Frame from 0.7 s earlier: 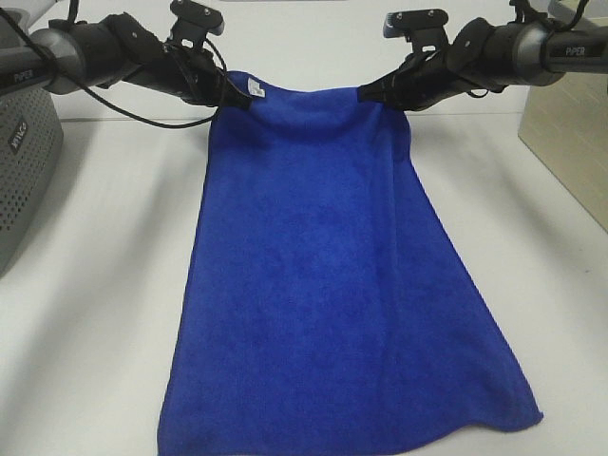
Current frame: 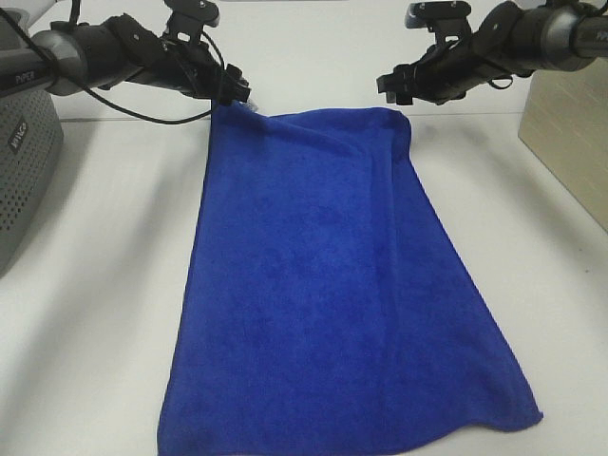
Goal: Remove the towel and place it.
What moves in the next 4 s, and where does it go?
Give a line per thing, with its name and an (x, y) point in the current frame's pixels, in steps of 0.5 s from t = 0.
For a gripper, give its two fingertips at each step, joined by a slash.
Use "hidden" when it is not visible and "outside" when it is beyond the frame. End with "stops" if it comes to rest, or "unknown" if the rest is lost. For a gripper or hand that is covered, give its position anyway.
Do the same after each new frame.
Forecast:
left gripper: (248, 98)/(245, 83) (153, 60)/(183, 58) (59, 22)/(122, 34) outside outside outside outside outside outside
right gripper: (388, 99)/(378, 85) (451, 64)/(413, 57) (515, 28)/(448, 28) outside outside outside outside outside outside

